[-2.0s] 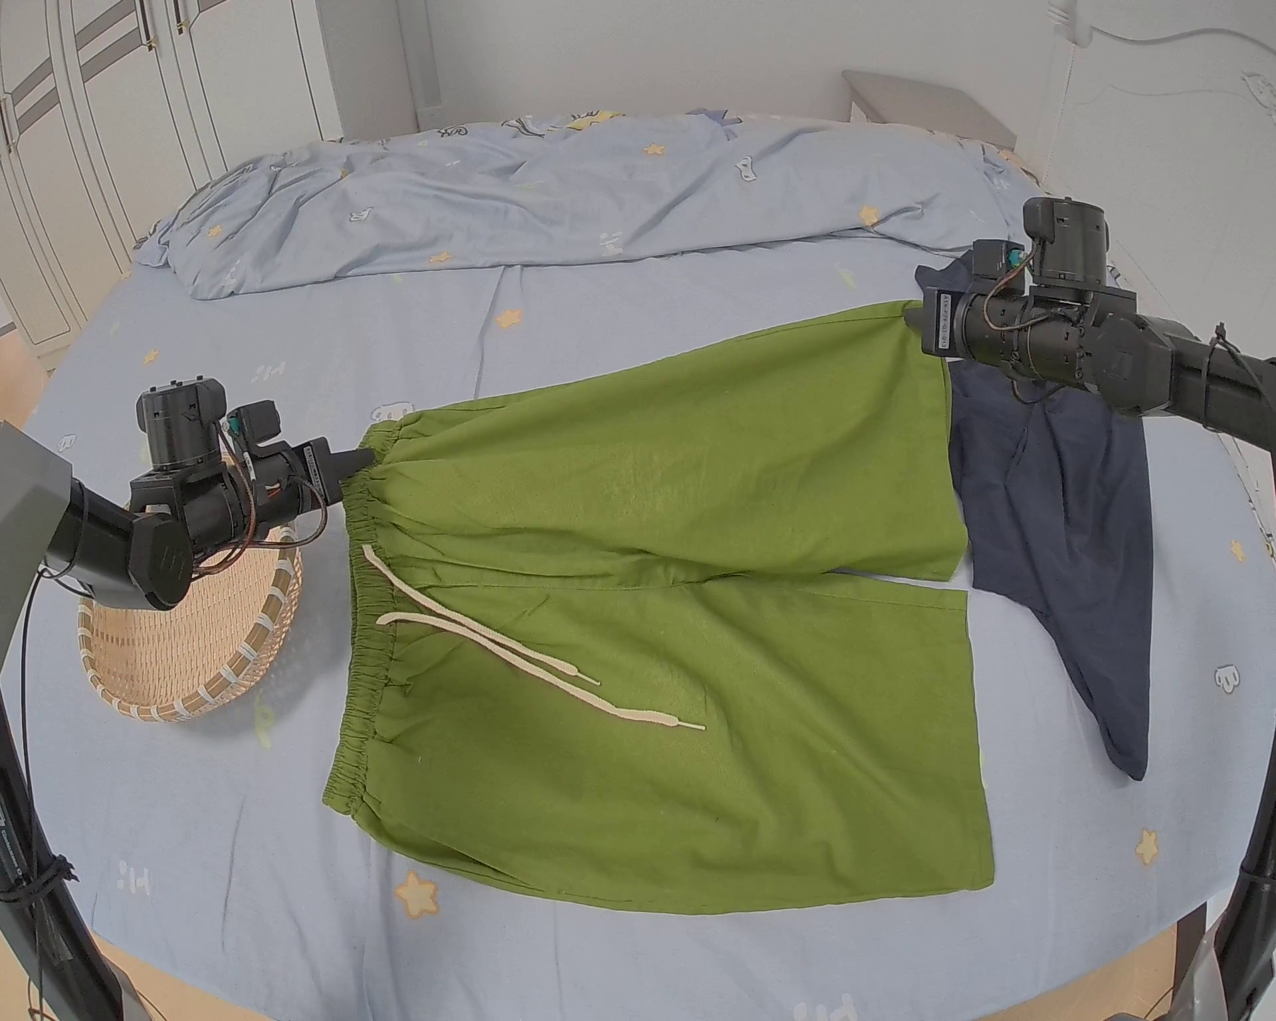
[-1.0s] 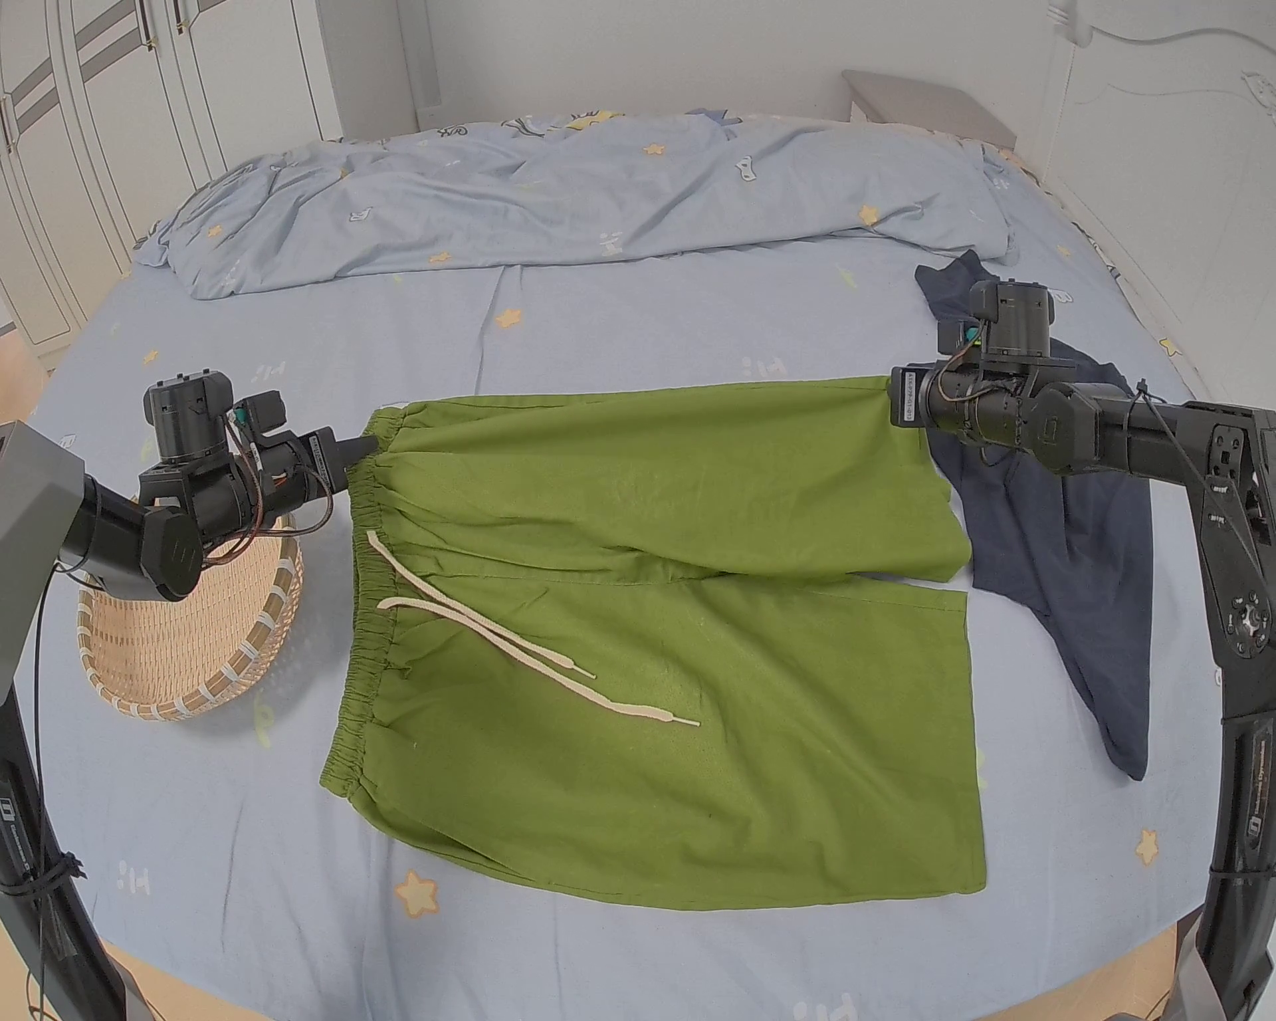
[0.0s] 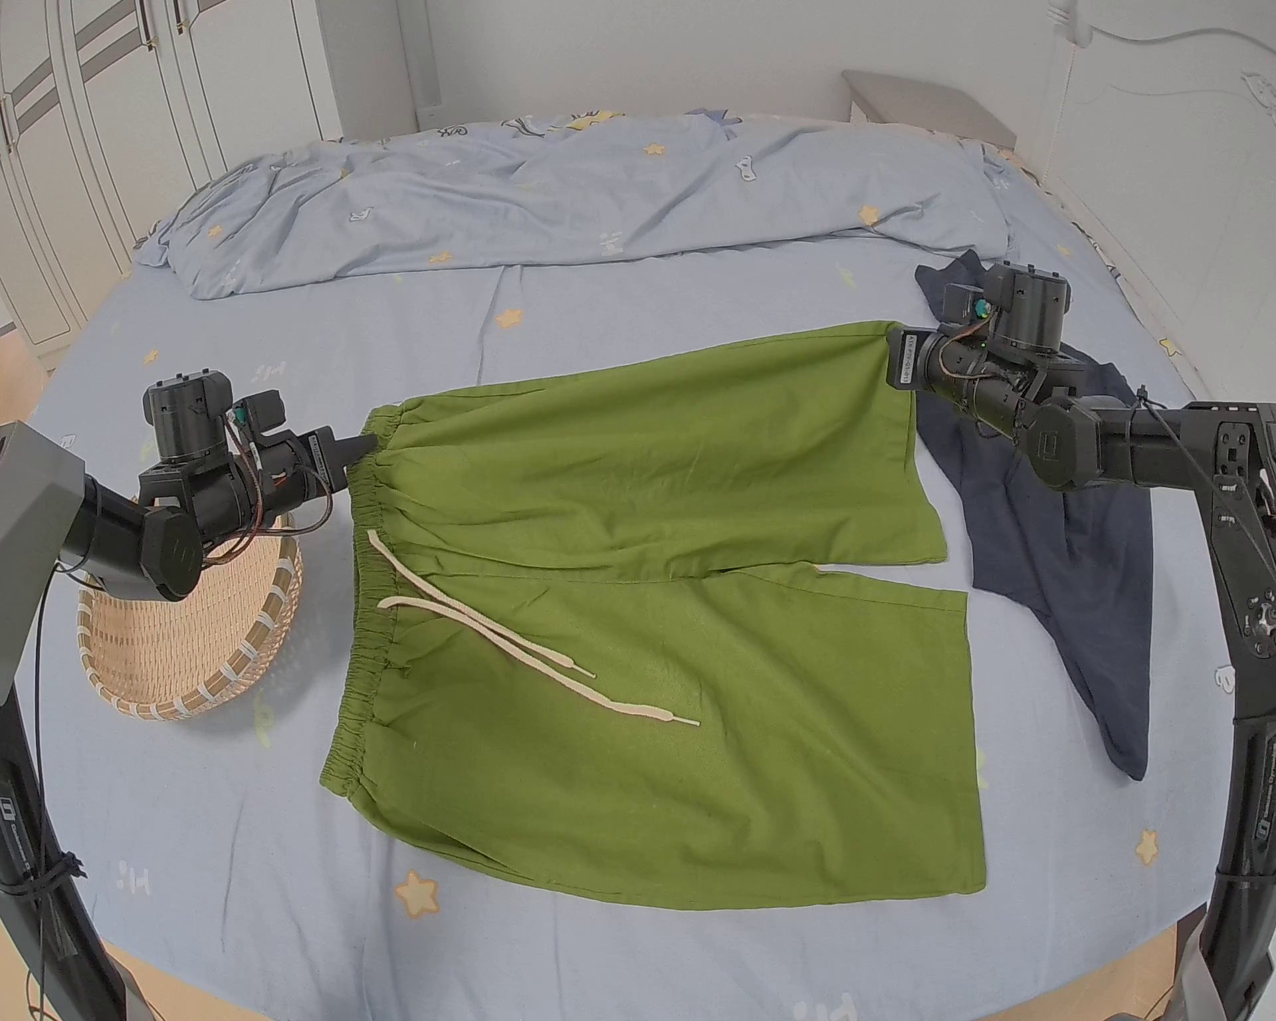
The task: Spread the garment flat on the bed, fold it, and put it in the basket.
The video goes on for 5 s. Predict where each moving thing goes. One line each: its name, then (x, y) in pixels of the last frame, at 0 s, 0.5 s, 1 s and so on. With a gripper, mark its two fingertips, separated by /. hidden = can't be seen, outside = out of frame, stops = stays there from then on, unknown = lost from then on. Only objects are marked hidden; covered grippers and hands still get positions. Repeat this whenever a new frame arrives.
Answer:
robot's left gripper: (357, 432)/(364, 430) (336, 437)/(397, 421) (324, 469)/(384, 437) (294, 682)/(342, 642) (317, 855)/(356, 827) (319, 782)/(351, 759) (335, 770)/(365, 743) (346, 767)/(367, 746) (344, 771)/(347, 768) (330, 787)/(333, 784) (327, 783)/(330, 780)
robot's right gripper: (890, 343)/(898, 343) (850, 346)/(928, 347) (891, 411)/(971, 421) (953, 624)/(1023, 641) (981, 753)/(1035, 764) (959, 694)/(1012, 709) (950, 699)/(1004, 713) (952, 700)/(1006, 715) (949, 773)/(1005, 781) (931, 855)/(976, 862) (924, 855)/(970, 866)

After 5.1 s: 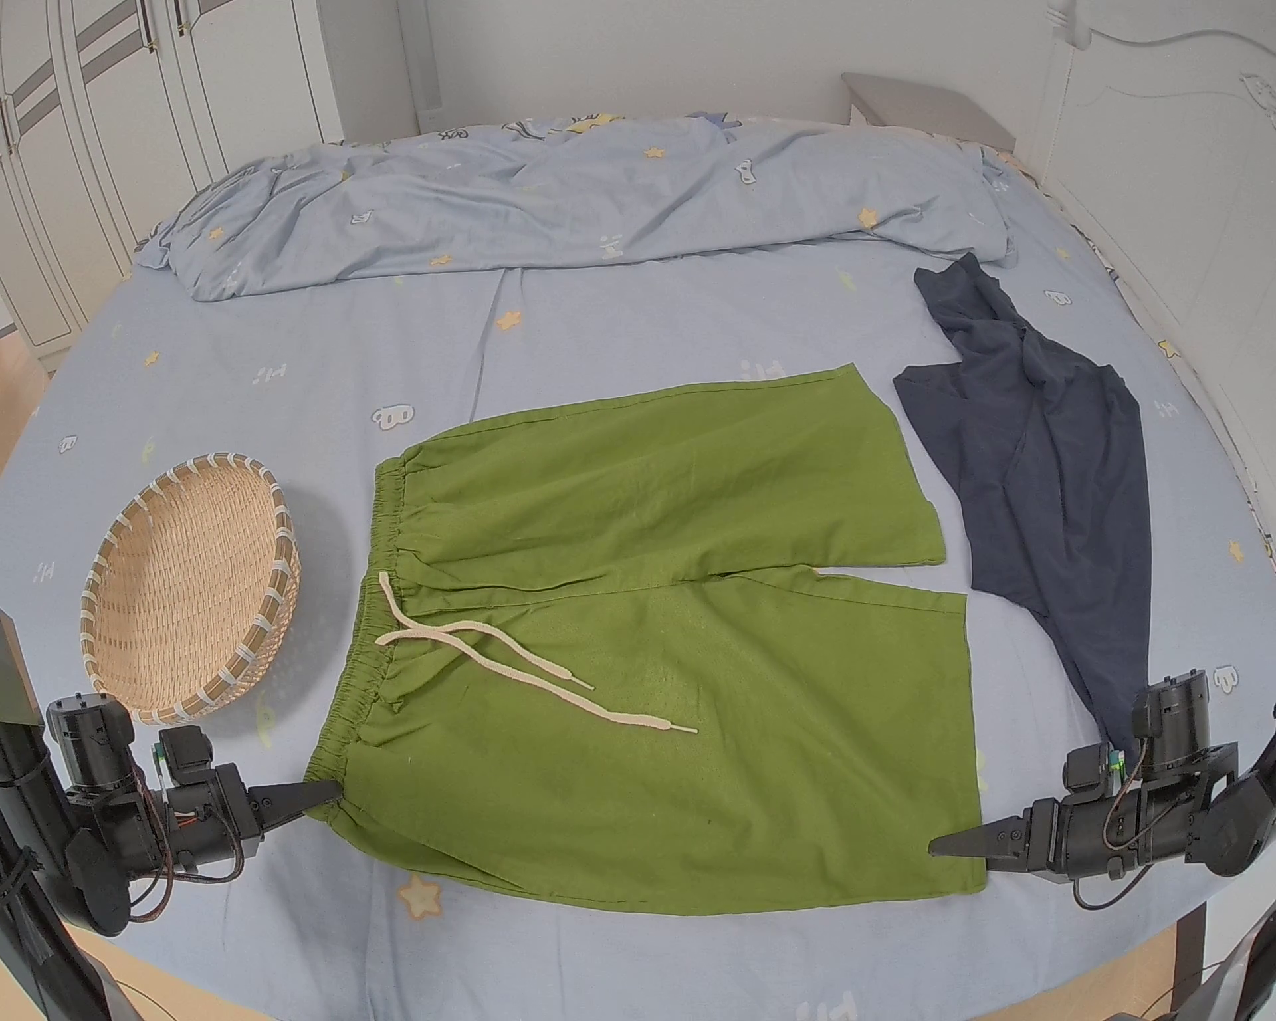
green drawstring shorts: (658, 644) (658, 644) (658, 644) (656, 644) (656, 657) (659, 669) (663, 679) (665, 678) (662, 630) (659, 582) (649, 556)
robot's left gripper: (328, 783)/(330, 780) (330, 785)/(332, 783) (327, 784)/(329, 781) (318, 781)/(320, 778) (311, 796)/(313, 794) (295, 855)/(296, 854) (291, 897)/(293, 897) (274, 778)/(274, 774) (288, 603)/(289, 598) (310, 530)/(313, 524) (297, 568)/(299, 561)
robot's right gripper: (927, 851)/(972, 865) (916, 858)/(958, 874) (911, 865)/(948, 882) (950, 874)/(953, 875) (959, 884)/(962, 884) (974, 950)/(977, 949) (996, 968)/(999, 966) (1025, 766)/(1027, 766) (1011, 467)/(1014, 469) (942, 392)/(947, 394) (924, 370)/(929, 372)

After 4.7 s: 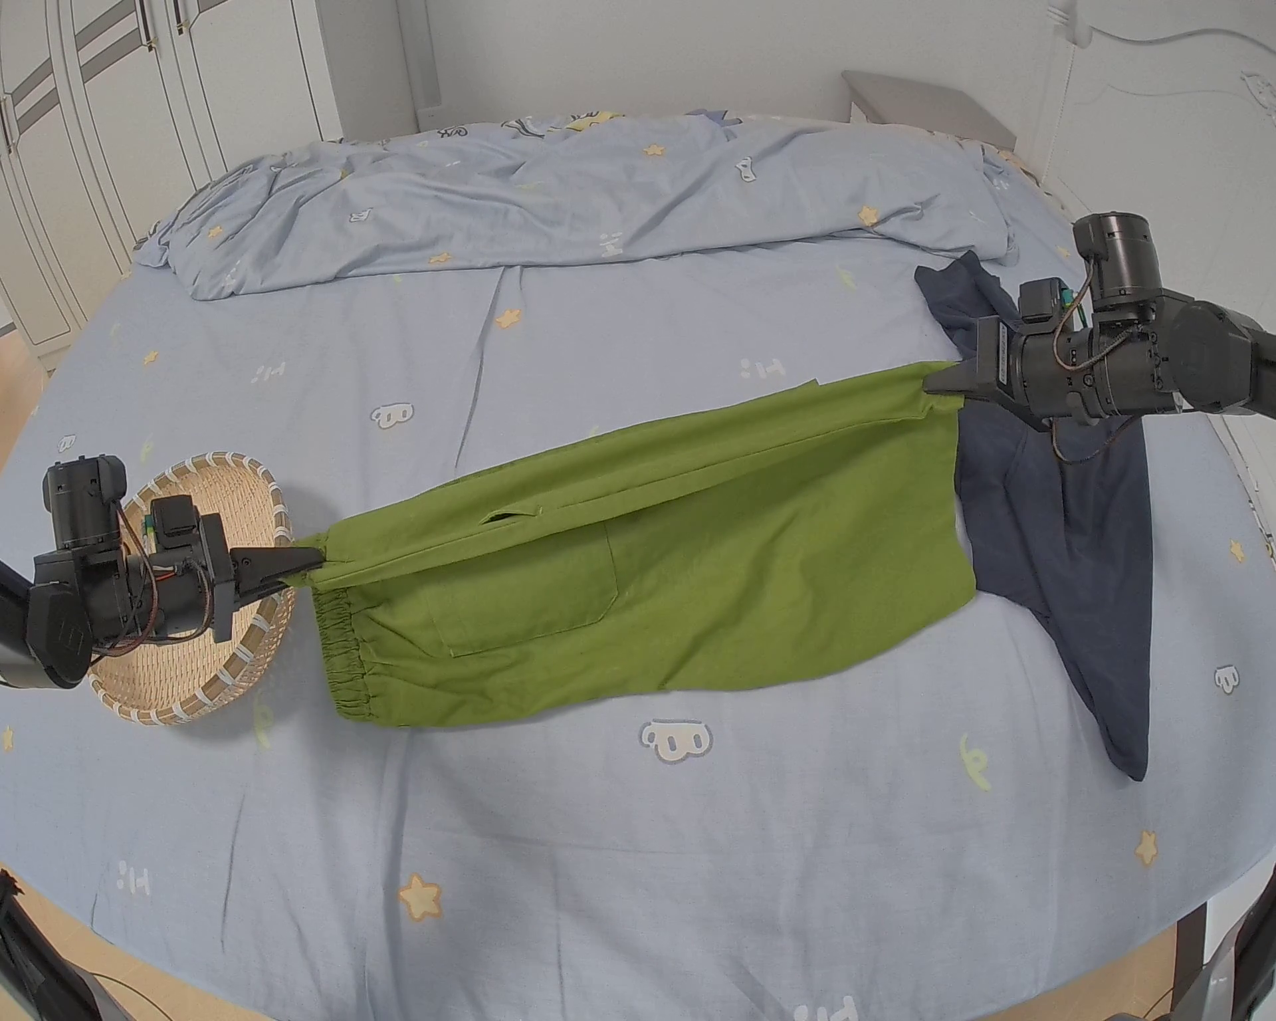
green drawstring shorts: (658, 562) (644, 552) (637, 551) (636, 555) (631, 559) (623, 561) stops
robot's left gripper: (305, 554)/(307, 548) (296, 563)/(298, 557) (300, 561)/(302, 555) (303, 555)/(305, 550) (303, 570)/(314, 541) (330, 555)/(355, 507) (367, 480)/(398, 425) (380, 460)/(409, 401) (350, 591)/(377, 538) (321, 642)/(366, 619) (325, 652)/(372, 630)
robot's right gripper: (928, 391)/(933, 393) (922, 355)/(927, 357) (917, 384)/(922, 386) (904, 392)/(909, 394) (871, 401)/(921, 421) (846, 408)/(915, 435) (860, 378)/(930, 408) (884, 389)/(955, 419) (908, 452)/(977, 477) (917, 474)/(986, 496) (915, 482)/(984, 503)

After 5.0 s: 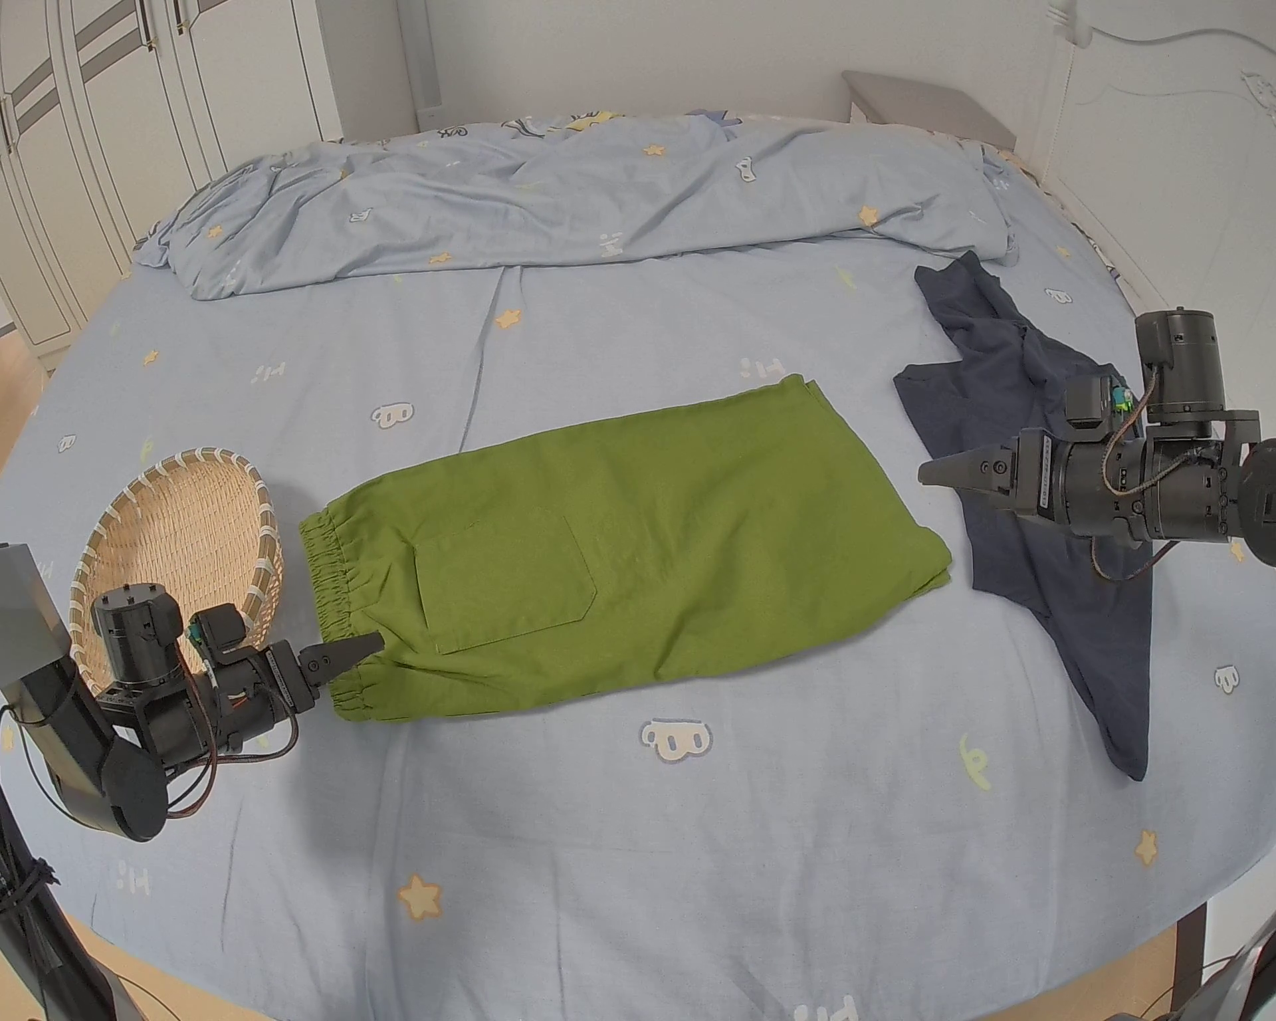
green drawstring shorts: (620, 552) (620, 552) (620, 552) (619, 550) (618, 547) (618, 546) (618, 546) (619, 546) (628, 570) (640, 624) (650, 740)
robot's left gripper: (325, 652)/(372, 630) (348, 623)/(387, 587) (370, 613)/(399, 580) (392, 595)/(398, 588) (388, 573)/(393, 566) (387, 571)/(392, 564) (386, 571)/(392, 564) (386, 571)/(391, 564) (383, 577)/(389, 569) (360, 624)/(366, 617) (360, 728)/(367, 723)
robot's right gripper: (915, 482)/(984, 503) (913, 484)/(982, 505) (915, 482)/(984, 504) (925, 490)/(991, 514) (914, 535)/(967, 568) (897, 545)/(943, 580) (886, 537)/(926, 577) (900, 560)/(911, 573) (928, 563)/(932, 568) (968, 669)/(972, 672) (971, 837)/(976, 838)

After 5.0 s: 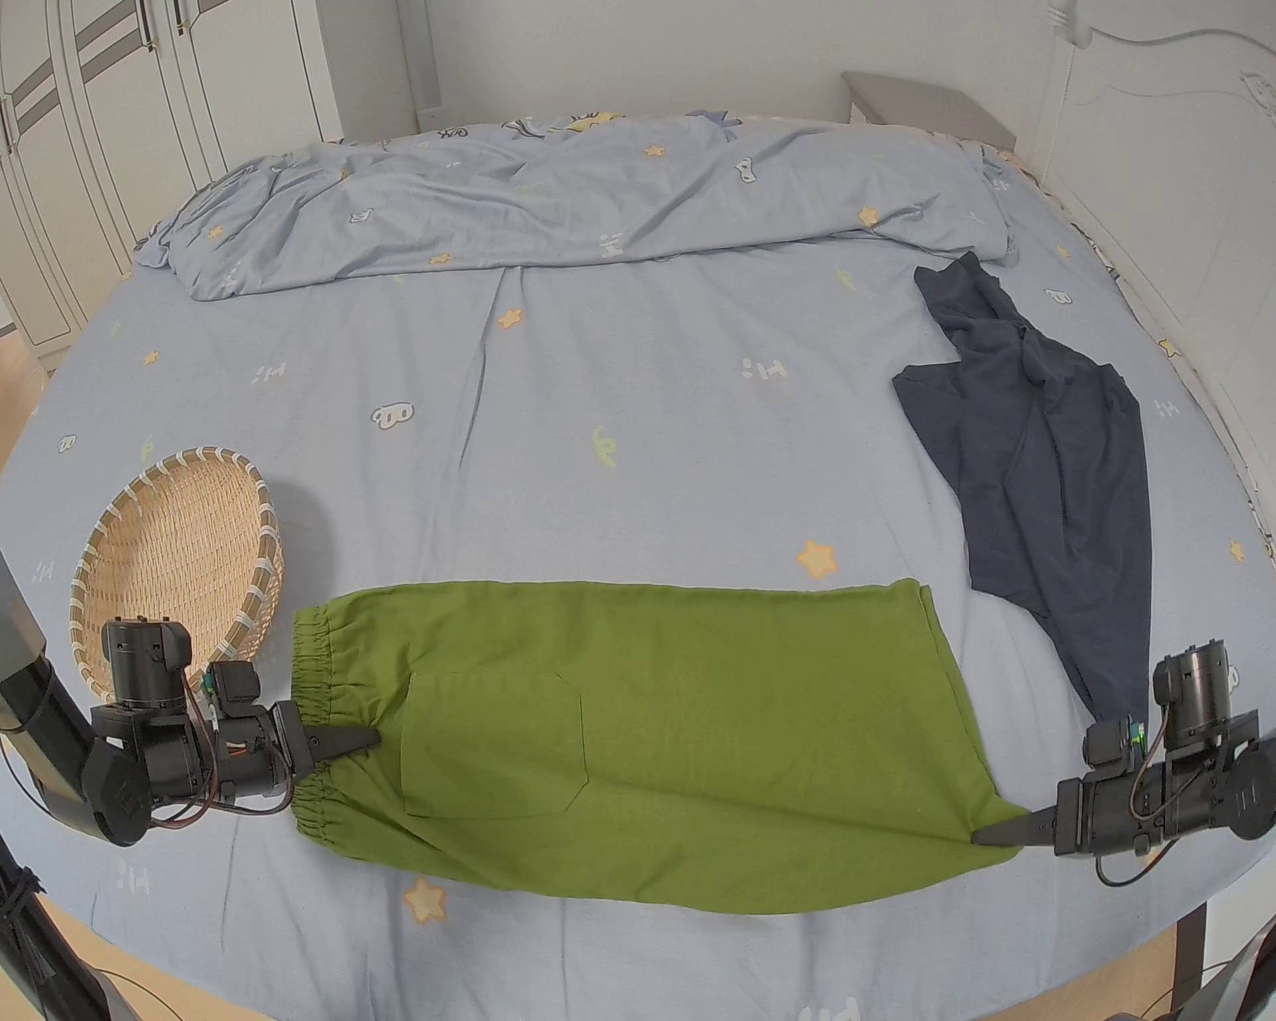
green drawstring shorts: (650, 740) (648, 762) (607, 754) (562, 744) (581, 743) (600, 742) (644, 761) (665, 774) stops
robot's left gripper: (360, 728)/(367, 723) (361, 735)/(368, 731) (346, 747)/(354, 741) (221, 646)/(231, 644) (252, 604)/(265, 602) (391, 644)/(413, 642) (626, 703)/(651, 696) (695, 731)/(720, 725) (704, 747)/(847, 696) (592, 701)/(711, 636) (449, 684)/(516, 647)
robot's right gripper: (971, 837)/(976, 838) (962, 882)/(978, 883) (965, 822)/(1010, 820) (963, 677)/(1026, 672) (962, 670)/(1027, 665) (961, 671)/(1026, 666) (960, 675)/(1025, 671) (956, 682)/(1021, 677) (956, 682)/(1021, 678) (946, 682)/(1011, 676) (770, 601)/(851, 590)

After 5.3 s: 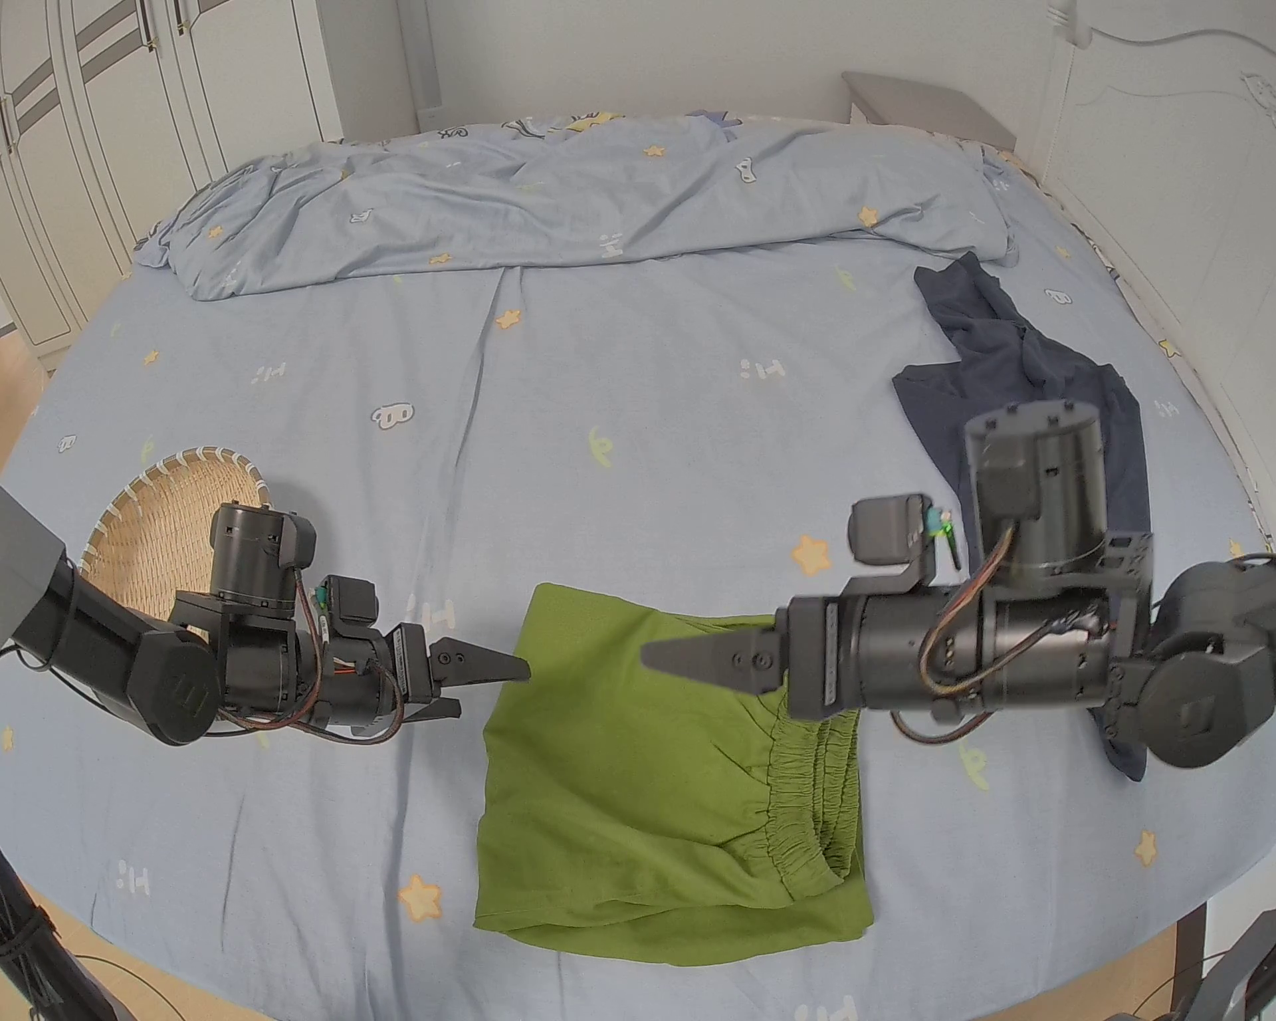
green drawstring shorts: (672, 778) (672, 778) (687, 776) (702, 775) (714, 774) (714, 774) (698, 769) (629, 732) (518, 656) (512, 650) (528, 666)
woven wicker basket: (175, 580) (175, 580) (177, 580) (178, 580) (179, 580) (179, 580) (179, 580) (181, 581) (183, 584) (229, 590) (305, 596)
robot's left gripper: (456, 693)/(521, 660) (474, 713)/(539, 683) (487, 719)/(554, 691) (539, 727)/(608, 699) (555, 751)/(624, 728) (604, 761)/(668, 741) (639, 766)/(645, 764) (552, 706)/(559, 702) (473, 595)/(479, 589) (475, 594)/(482, 589) (509, 616)/(516, 613)
robot's right gripper: (638, 660)/(734, 644) (629, 803)/(721, 779) (740, 788)/(819, 784) (741, 792)/(815, 787) (769, 700)/(838, 698) (872, 595)/(928, 612) (912, 554)/(962, 580) (917, 551)/(966, 578) (915, 558)/(965, 584) (918, 554)/(968, 581) (926, 549)/(975, 575)

